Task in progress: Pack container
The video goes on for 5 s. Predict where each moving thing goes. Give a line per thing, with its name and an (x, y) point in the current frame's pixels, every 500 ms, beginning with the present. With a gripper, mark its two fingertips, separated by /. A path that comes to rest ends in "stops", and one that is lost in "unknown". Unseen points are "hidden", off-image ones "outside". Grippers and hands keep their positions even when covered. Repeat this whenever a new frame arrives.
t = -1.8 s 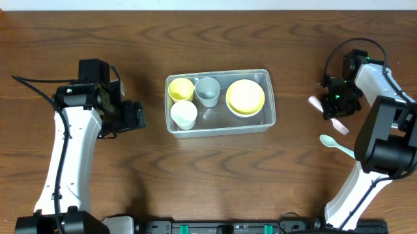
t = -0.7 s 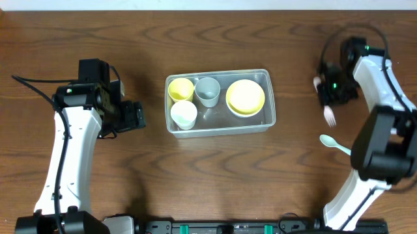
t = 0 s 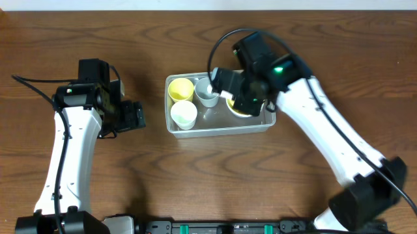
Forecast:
pale pink plastic fork: (236, 98) (230, 122) stops
robot's right gripper: (238, 99)/(239, 97) (233, 122)/(236, 111) (240, 94)/(253, 77) (342, 84)/(370, 111) (343, 120)/(348, 151) (335, 134)/(338, 161) (332, 143)/(335, 168) (337, 129)/(338, 156) (340, 135)/(339, 159) (339, 135)/(338, 160) (337, 147)/(338, 160)

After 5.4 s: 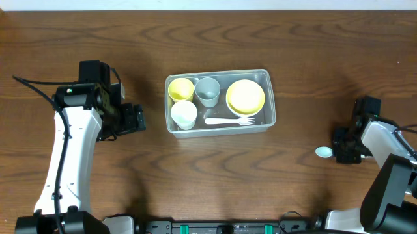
mint green plastic spoon: (342, 154) (327, 115) (301, 86) (231, 99) (230, 114) (229, 126) stops
robot's left gripper: (114, 131)/(143, 125) (114, 131)/(143, 125) (114, 131)/(143, 124) (114, 131)/(143, 124) (114, 131)/(143, 124) (114, 131)/(143, 124) (134, 113)/(164, 115) (140, 103)/(170, 109) (117, 105)/(154, 111) (109, 155)/(145, 158) (111, 157)/(146, 159)
robot's right gripper: (335, 152)/(335, 155) (331, 143)/(332, 145) (300, 83)/(302, 82) (237, 103)/(237, 101) (234, 115)/(234, 111) (231, 116)/(233, 102) (280, 58)/(315, 49) (313, 58)/(348, 62) (330, 66)/(367, 73) (320, 136)/(357, 144) (324, 142)/(360, 152)

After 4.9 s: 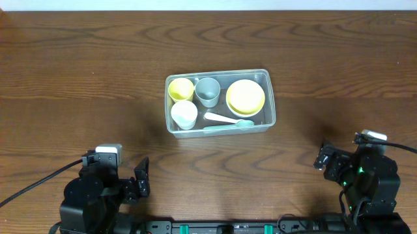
robot's left gripper: (111, 157)/(146, 159) (110, 157)/(148, 160) (110, 158)/(148, 160) (110, 157)/(148, 159) (110, 157)/(148, 160) (110, 157)/(148, 160) (103, 162)/(141, 160) (107, 150)/(142, 148) (107, 132)/(143, 132) stops
robot's right gripper: (324, 140)/(361, 150) (322, 147)/(359, 157) (319, 144)/(356, 151) (313, 126)/(350, 127) (303, 130)/(338, 130) stops

